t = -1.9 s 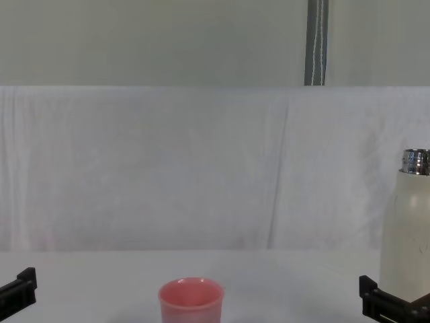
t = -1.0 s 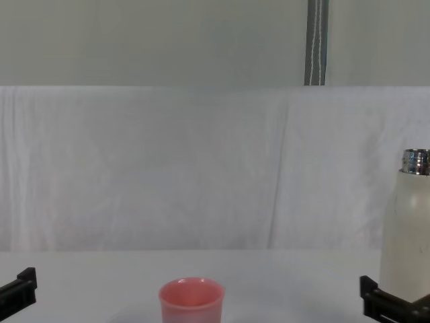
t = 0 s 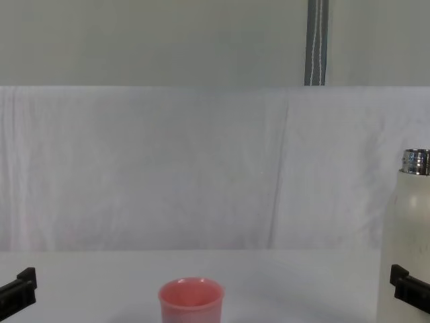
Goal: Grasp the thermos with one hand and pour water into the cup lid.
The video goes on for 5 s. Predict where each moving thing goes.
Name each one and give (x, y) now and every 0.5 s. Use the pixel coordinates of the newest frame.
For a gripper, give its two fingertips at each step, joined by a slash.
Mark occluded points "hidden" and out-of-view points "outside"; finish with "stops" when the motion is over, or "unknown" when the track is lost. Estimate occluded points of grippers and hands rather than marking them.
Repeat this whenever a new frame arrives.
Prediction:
cream thermos with steel neck: (412, 254) (412, 254) (412, 254) (412, 254) (413, 253) (413, 250) (410, 234) (407, 218) (390, 211) (365, 208) (332, 215)
robot's right gripper: (393, 265)/outside (397, 260)/outside (392, 256)/outside (382, 251)/outside (376, 249)/outside (377, 249)/(429, 248) (378, 248)/(429, 247) (369, 207)/(420, 205) (354, 200)/(405, 190) (326, 218)/(372, 185) (296, 234)/(330, 183)

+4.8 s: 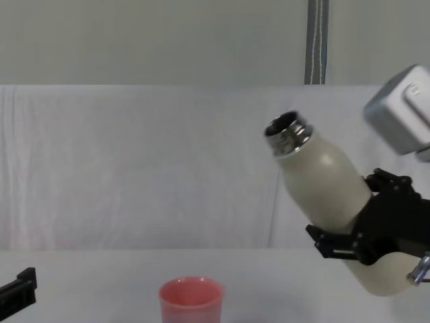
cream thermos with steel neck: (343, 210) (318, 224) (305, 244) (294, 250) (293, 249) (298, 247) (300, 247) (300, 247) (302, 244) (303, 238) (304, 236)
robot's right gripper: (307, 225)/(346, 181) (285, 246)/(315, 192) (277, 270)/(300, 213) (271, 274)/(287, 214) (273, 272)/(286, 213) (283, 267)/(293, 209) (283, 269)/(292, 211) (285, 268)/(292, 209) (285, 264)/(292, 206) (288, 260)/(294, 202) (288, 257)/(294, 199)

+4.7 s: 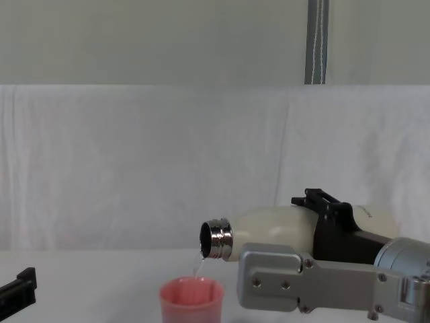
cream thermos with steel neck: (304, 237) (304, 236) (299, 234) (294, 233) (288, 226) (288, 216) (295, 205) (307, 204) (320, 205) (325, 220) (322, 231)
robot's right gripper: (288, 259)/(294, 200) (288, 257)/(294, 199) (289, 258)/(296, 200) (280, 258)/(291, 199) (268, 247)/(284, 187) (267, 243)/(288, 183) (264, 224)/(300, 175) (273, 202)/(320, 174) (281, 202)/(329, 187) (286, 217)/(333, 209) (285, 222)/(332, 215)

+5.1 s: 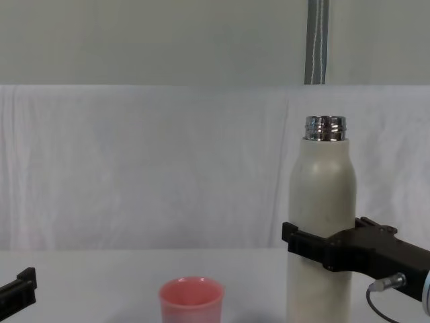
cream thermos with steel neck: (321, 232) (313, 234) (311, 239) (310, 246) (314, 249) (321, 250) (334, 250) (339, 250) (342, 250) (343, 250) (346, 249)
robot's right gripper: (283, 223)/(330, 216) (275, 225)/(321, 217) (273, 231)/(320, 223) (271, 238)/(318, 228) (275, 240)/(320, 229) (285, 239)/(330, 230) (298, 240)/(343, 231) (306, 241)/(351, 233) (309, 242)/(354, 235) (309, 241)/(354, 234) (311, 239)/(355, 233)

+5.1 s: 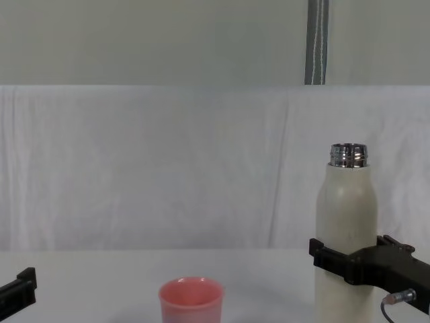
robot's right gripper: (311, 238)/(356, 232) (311, 235)/(355, 230) (310, 236)/(355, 231) (311, 237)/(356, 231) (310, 237)/(357, 231) (311, 238)/(358, 232) (318, 236)/(366, 231) (321, 242)/(369, 238) (319, 246)/(368, 242) (320, 247)/(369, 243) (321, 251)/(372, 246)

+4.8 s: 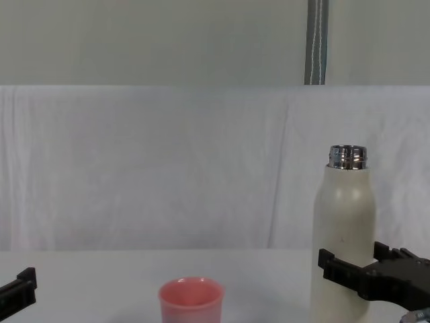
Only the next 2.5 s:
robot's right gripper: (320, 250)/(370, 245) (324, 251)/(376, 246) (334, 256)/(388, 251) (328, 272)/(385, 266) stops

